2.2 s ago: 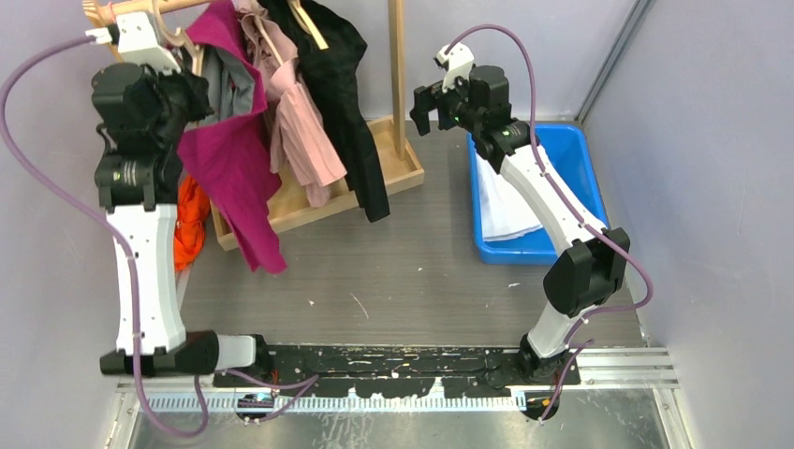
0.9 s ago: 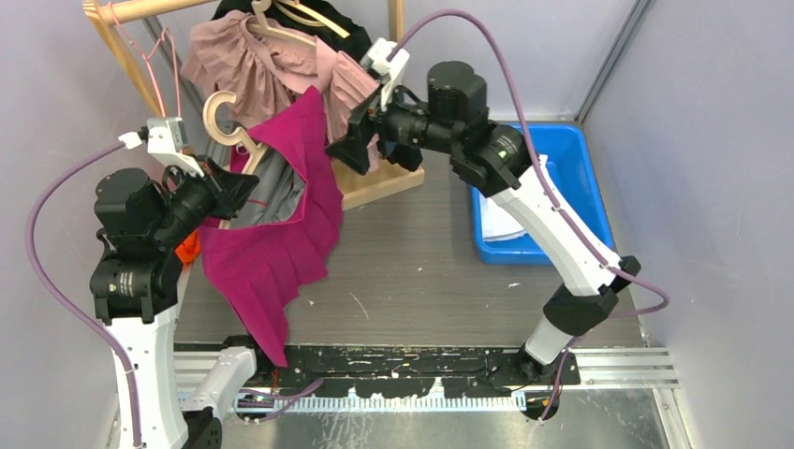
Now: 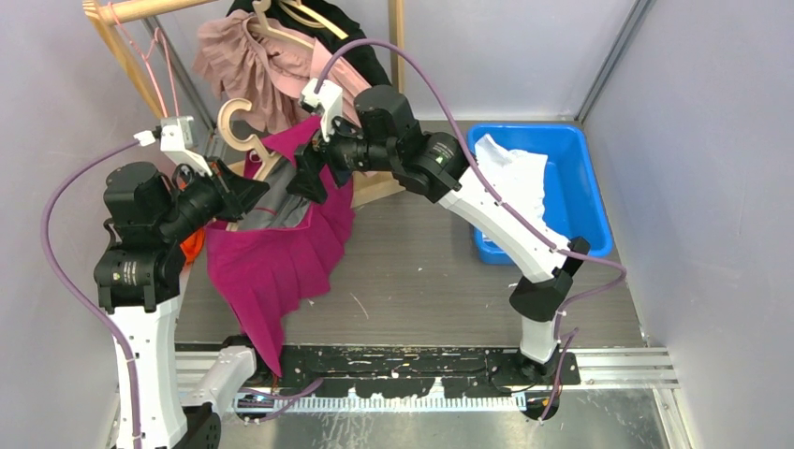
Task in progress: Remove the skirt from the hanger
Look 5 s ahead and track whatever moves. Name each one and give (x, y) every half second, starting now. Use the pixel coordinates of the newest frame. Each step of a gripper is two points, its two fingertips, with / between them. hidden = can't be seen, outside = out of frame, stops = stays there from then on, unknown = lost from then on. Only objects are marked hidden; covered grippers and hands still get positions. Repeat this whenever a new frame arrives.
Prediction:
magenta pleated skirt: (277, 237) (278, 239) (280, 241) (269, 245) (251, 254) (241, 262) (253, 260) (266, 258) (278, 253) stops
wooden hanger: (253, 162) (256, 171) (258, 183) (253, 195) (237, 207) (224, 210) (238, 203) (252, 193) (265, 177) (268, 181) (271, 190)
black pleated skirt: (330, 74) (331, 76) (333, 79) (336, 86) (337, 90) (337, 89) (336, 85) stops
robot's left gripper: (264, 183)/(266, 183) (267, 191)/(269, 191) (262, 218)/(264, 218) (257, 232)/(259, 233) (233, 235)/(235, 235) (223, 240)/(225, 240) (243, 231)/(245, 231) (255, 211)/(257, 211) (264, 201)/(266, 201) (265, 203)/(266, 203) (267, 220)/(268, 221)
robot's right gripper: (287, 190)/(308, 158) (303, 161)/(303, 161) (310, 141)/(310, 141) (312, 135)/(312, 135) (305, 138)/(305, 138) (296, 140)/(301, 136) (310, 159)/(333, 135) (304, 171)/(328, 143) (300, 174)/(324, 142) (308, 158)/(316, 149) (318, 135)/(320, 133)

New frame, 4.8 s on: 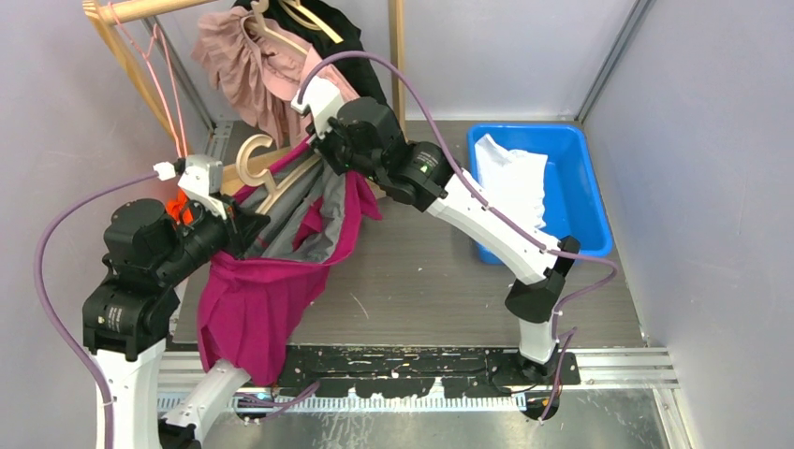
magenta pleated skirt: (280, 253) (272, 266) (262, 279) (271, 253) (281, 225) (326, 217) (384, 228) (395, 228) (391, 225) stops
wooden hanger: (270, 184) (260, 208) (247, 231) (269, 190) (291, 148) (337, 153) (394, 185) (402, 189) (394, 184) stops
robot's left gripper: (267, 213)/(268, 214) (258, 238)/(260, 239) (232, 268)/(234, 269) (224, 273)/(226, 274) (266, 184)/(268, 185) (284, 139)/(285, 140) (162, 105)/(164, 107) (304, 140)/(312, 147) (376, 199)/(388, 210) (367, 199)/(383, 210) (384, 211)/(401, 224)
robot's right gripper: (321, 142)/(323, 140) (320, 137)/(322, 135) (297, 153)/(299, 151) (290, 162)/(292, 160) (349, 107)/(351, 105) (373, 97)/(374, 96) (392, 141)/(394, 141) (389, 137)/(390, 136) (375, 124)/(376, 123) stops

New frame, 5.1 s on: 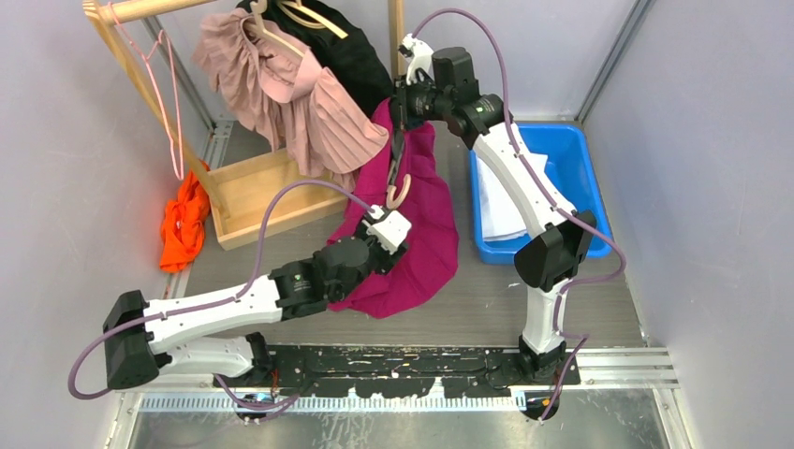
magenta pleated skirt: (397, 221) (397, 221) (369, 218) (329, 213) (324, 209) (326, 222) (346, 232) (379, 235) (424, 182) (454, 149) (484, 138)
wooden hanger: (396, 181) (399, 181) (363, 177) (311, 168) (291, 134) (309, 119) (275, 111) (200, 120) (186, 146) (185, 145) (196, 130)
pale pink pleated skirt: (292, 94) (291, 94) (286, 93) (280, 92) (280, 92) (276, 89) (283, 105) (285, 114) (288, 101) (297, 92) (293, 97)
robot's left gripper: (382, 223)/(400, 238) (391, 208)/(408, 222) (377, 187)/(378, 188) (311, 174)/(313, 175) (273, 190)/(275, 191) (279, 179)/(282, 180) (301, 132)/(304, 132) (176, 167)/(178, 167) (203, 180)/(206, 180) (181, 178)/(184, 178) (198, 146)/(201, 146)
robot's right gripper: (377, 120)/(378, 120) (374, 124)/(375, 123) (376, 122)/(377, 122) (361, 124)/(362, 123) (376, 128)/(378, 127) (375, 150)/(377, 150) (354, 190)/(355, 189) (379, 161)/(380, 159) (429, 82)/(431, 81) (467, 43)/(470, 41) (517, 12)/(521, 10)

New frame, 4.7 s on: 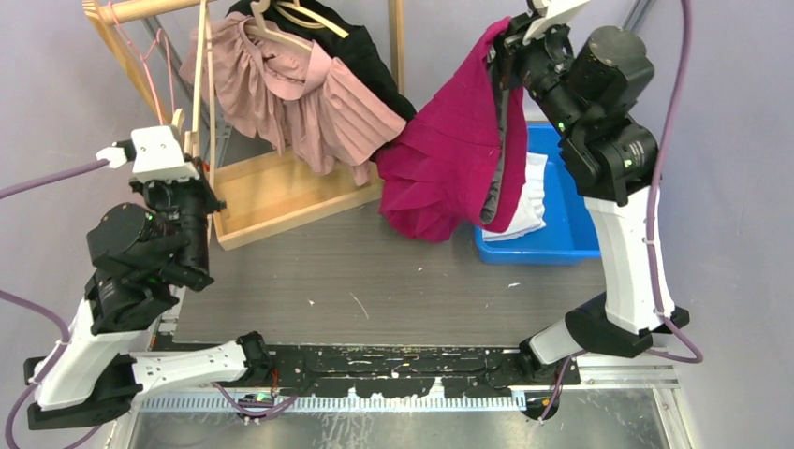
magenta pleated skirt: (462, 144) (501, 134) (506, 120) (544, 128) (535, 144) (511, 163) stops
wooden hanger: (198, 124) (195, 134) (187, 145) (187, 146) (192, 146) (198, 146) (197, 136) (209, 135) (230, 114) (225, 83) (208, 71)
pale pink pleated skirt: (296, 94) (290, 99) (290, 102) (291, 100) (292, 98) (293, 97) (293, 97) (292, 97) (290, 96) (279, 101) (286, 102)
black pleated skirt: (331, 74) (340, 89) (335, 94) (337, 92) (338, 91) (339, 91) (339, 91) (339, 91) (338, 91) (329, 94) (331, 93)
robot's left gripper: (196, 157)/(199, 156) (194, 165)/(197, 165) (188, 176)/(191, 176) (189, 178)/(192, 177) (199, 175)/(201, 175) (199, 176)/(202, 176) (191, 169)/(194, 168) (191, 134)/(194, 133) (232, 116)/(235, 115) (216, 73)/(218, 72) (192, 46)/(195, 45)
robot's right gripper: (491, 30)/(495, 28) outside outside outside (515, 63)/(518, 63) (496, 90)/(498, 91) (494, 105)/(524, 120) (501, 91)/(532, 106) (505, 91)/(537, 106) (506, 87)/(539, 101) (507, 84)/(540, 98)

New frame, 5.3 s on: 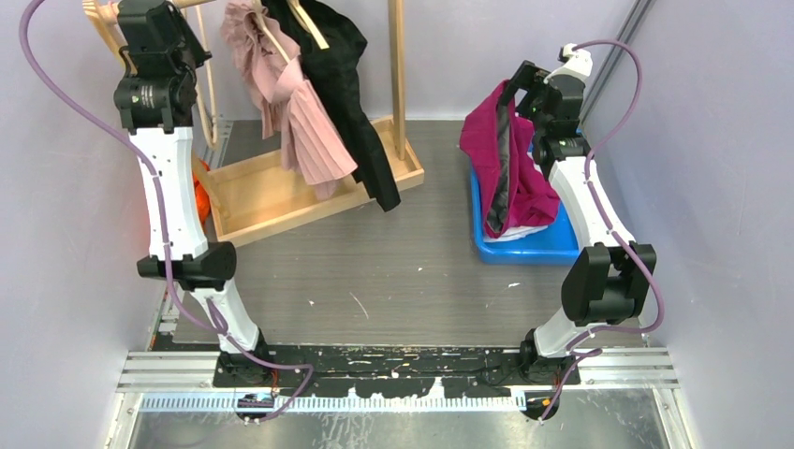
magenta pleated skirt: (506, 162) (506, 162) (507, 164) (508, 168) (508, 174) (514, 181) stops
wooden hanger: (198, 64) (198, 64) (192, 62) (191, 67) (189, 74) (187, 79) (186, 78) (181, 72) stops
robot's left gripper: (185, 41)/(187, 40) (182, 43)/(184, 42) (174, 45)/(176, 44) (182, 106)/(201, 100) (156, 107)/(191, 94) (147, 102)/(189, 86) (205, 86)/(245, 75) (249, 69)/(285, 56) (243, 63)/(279, 47) (253, 59)/(288, 42) (255, 62)/(290, 47)
robot's right gripper: (508, 84)/(542, 97) (509, 85)/(543, 97) (509, 86)/(544, 98) (507, 91)/(541, 103) (513, 98)/(547, 112) (568, 138)/(598, 162) (549, 114)/(580, 137) (504, 99)/(538, 113) (493, 99)/(528, 110) stops

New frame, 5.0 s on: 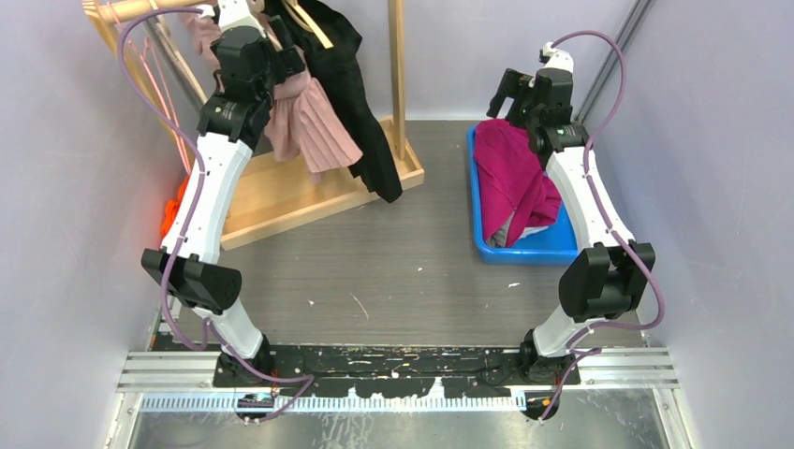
wooden hanger: (185, 69) (184, 69) (168, 75) (161, 80) (164, 83) (174, 83) (183, 84) stops
pale pink pleated skirt: (284, 94) (269, 98) (251, 93) (255, 100) (241, 104) (239, 135) (262, 198) (302, 246) (318, 254) stops
wooden hanger: (254, 32) (249, 31) (236, 27) (236, 29) (228, 38) (225, 68) (254, 127) (295, 179) (311, 189) (311, 185) (311, 180)
black pleated skirt: (334, 89) (330, 95) (326, 94) (318, 96) (312, 101) (316, 100) (324, 98) (307, 86) (306, 77) (311, 79) (316, 81)
robot's left gripper: (254, 62)/(290, 47) (227, 64)/(259, 55) (210, 52)/(236, 45) (234, 50)/(251, 47) (216, 46)/(235, 43) (216, 70)/(235, 68) (238, 134)/(256, 136) (292, 166)/(293, 166) (300, 156)/(301, 157) stops
robot's right gripper: (492, 103)/(528, 112) (492, 101)/(527, 111) (491, 100)/(526, 109) (491, 98)/(526, 108) (488, 100)/(522, 110) (481, 103)/(514, 112) (399, 116)/(432, 108) (357, 143)/(390, 126) (344, 179)/(375, 159) (329, 212)/(356, 194) (323, 211)/(343, 200)

